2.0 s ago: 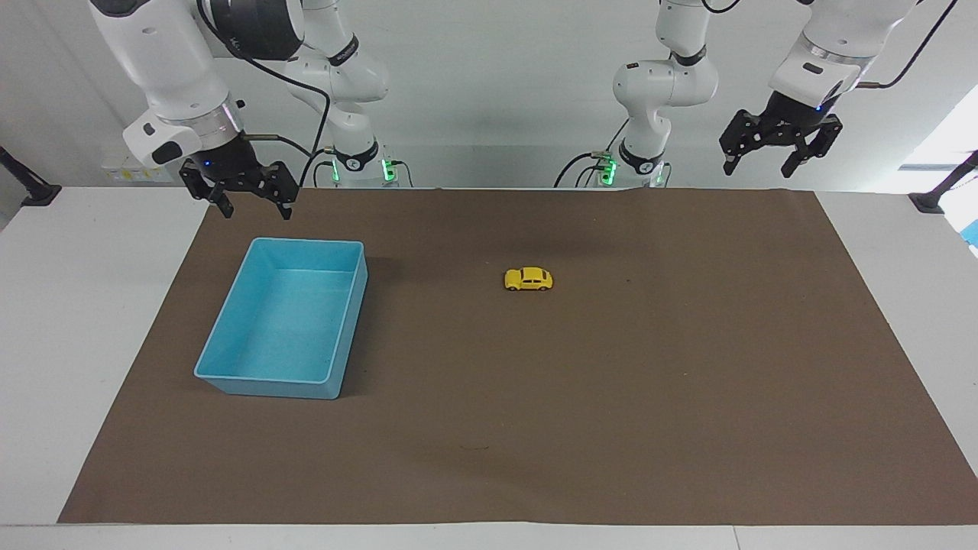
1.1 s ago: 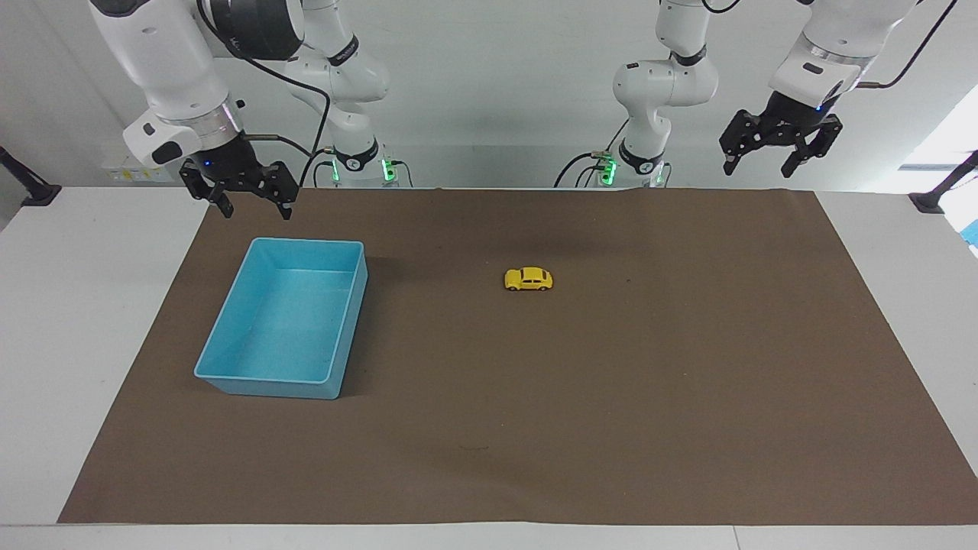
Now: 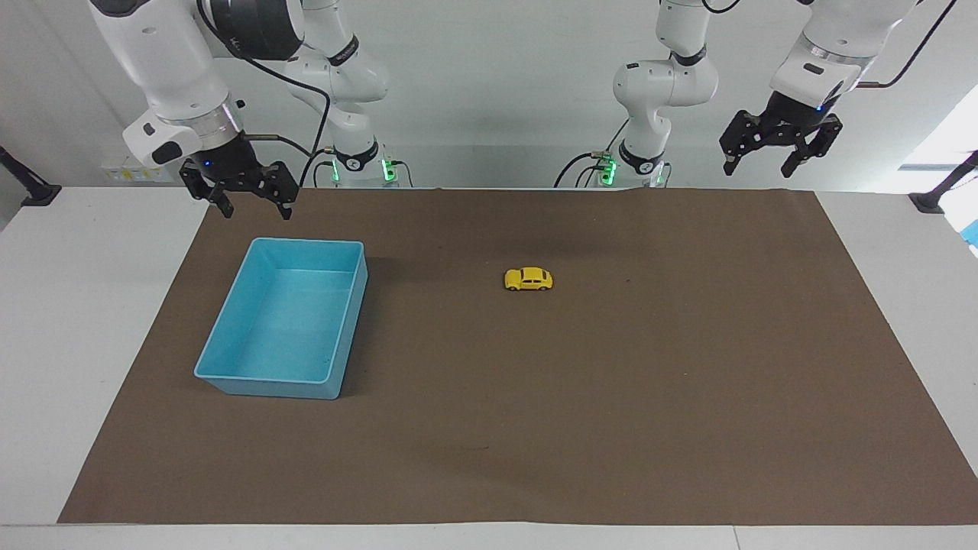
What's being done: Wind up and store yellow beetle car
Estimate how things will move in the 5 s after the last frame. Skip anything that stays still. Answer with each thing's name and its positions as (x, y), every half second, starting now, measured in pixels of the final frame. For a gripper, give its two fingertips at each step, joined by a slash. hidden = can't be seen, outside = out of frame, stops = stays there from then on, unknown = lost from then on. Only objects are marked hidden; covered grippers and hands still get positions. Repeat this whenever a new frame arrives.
robot's left gripper: (732, 173)/(786, 174) (732, 173)/(786, 174) (732, 174)/(785, 174) (726, 181)/(768, 169) (727, 189)/(742, 160) (694, 211)/(685, 173) (644, 234)/(630, 196) (586, 257)/(568, 222) (534, 275)/(519, 243) (528, 281)/(513, 250) (540, 289)/(522, 259)

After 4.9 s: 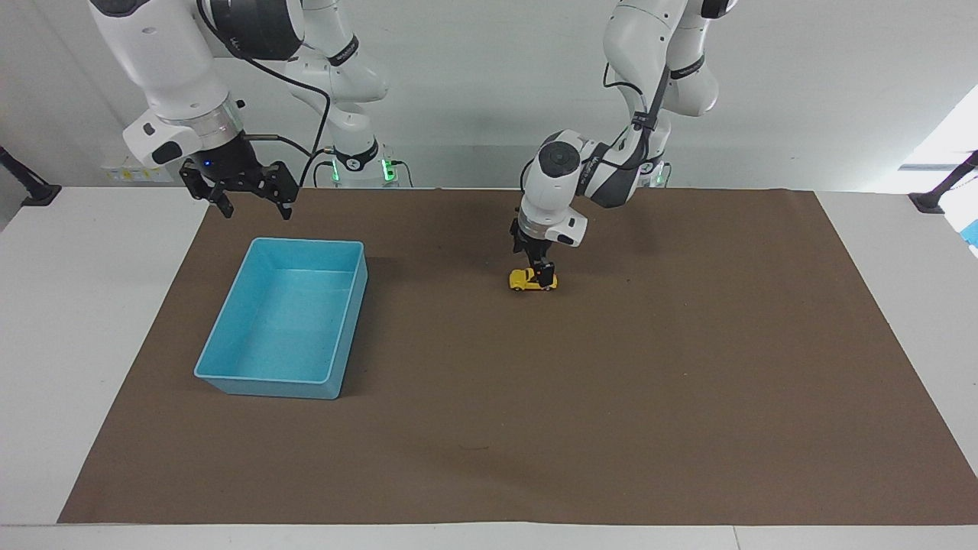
yellow toy beetle car: (533, 280) (532, 280) (532, 280) (544, 280) (566, 277) (584, 275) (587, 274) (566, 277) (424, 297) (386, 305) (385, 306)
robot's left gripper: (540, 289)/(522, 259) (541, 290)/(522, 260) (535, 285)/(526, 271) (547, 286)/(538, 272) (573, 283)/(563, 270) (593, 281)/(582, 267) (595, 283)/(582, 265) (619, 286)/(595, 254) (647, 286)/(617, 253) (675, 279)/(638, 246) (680, 274)/(649, 238)

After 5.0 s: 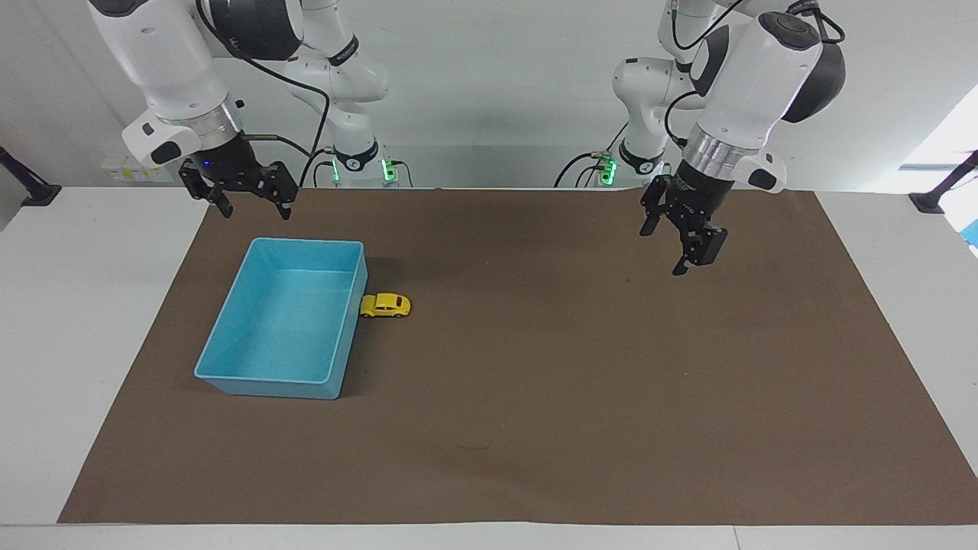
robot's left gripper: (681, 274)/(649, 238) (700, 259)/(686, 224) (735, 252)/(744, 223) (756, 238)/(789, 223) (739, 215)/(791, 216) (729, 186)/(783, 188) (735, 194)/(789, 196) stops
robot's right gripper: (230, 213)/(284, 215) (244, 218)/(297, 220) (285, 231)/(335, 237) (307, 230)/(349, 247) (325, 227)/(355, 255) (361, 250)/(370, 285) (381, 270)/(381, 306) (386, 278)/(387, 311) (388, 285)/(390, 316) (386, 292)/(388, 317) (393, 295)/(394, 311)

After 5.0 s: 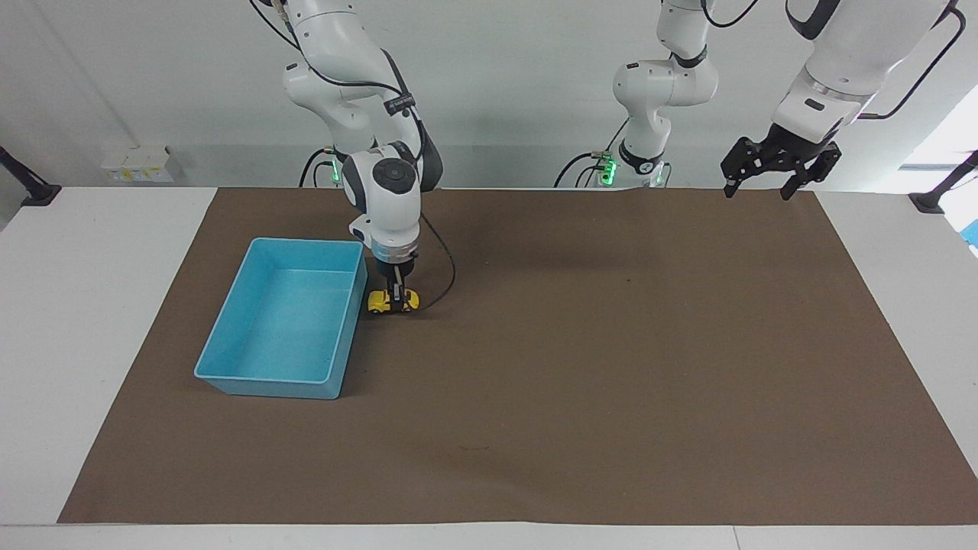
yellow toy beetle car: (393, 301) (403, 292) (390, 289) (371, 290) (335, 297) (298, 298) (278, 299) (286, 304) (298, 311) stops
robot's right gripper: (393, 295)/(394, 311) (404, 286)/(407, 303) (392, 279)/(396, 296) (350, 286)/(359, 302) (301, 291)/(314, 306) (283, 289)/(302, 298) (267, 293)/(289, 294) (280, 299)/(301, 300) (289, 306)/(309, 305) (288, 310)/(319, 308) (261, 301)/(307, 298)

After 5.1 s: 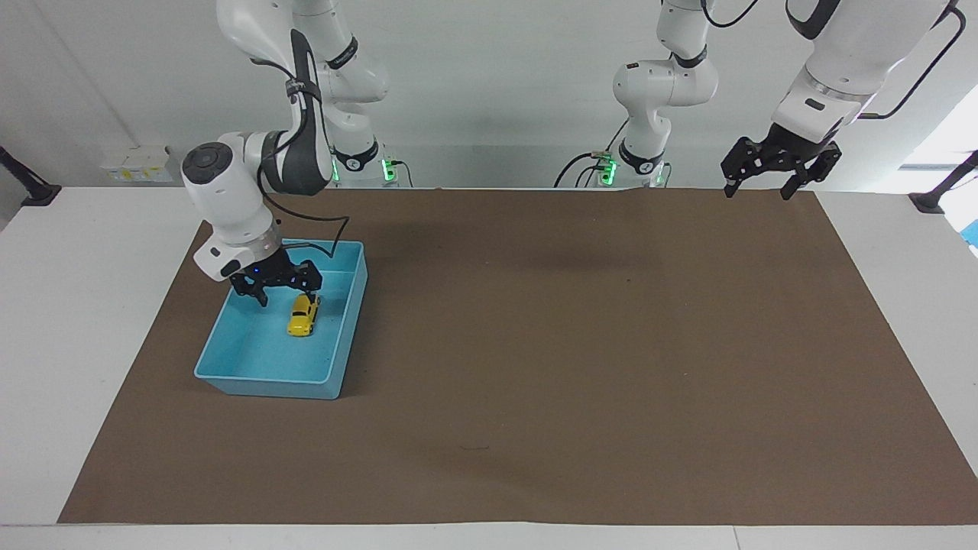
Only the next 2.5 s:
robot's right gripper: (256, 298)/(302, 295) (236, 268)/(286, 270) (221, 232)/(274, 235) (212, 212)/(267, 216) (208, 203)/(263, 207) (208, 203)/(263, 207)

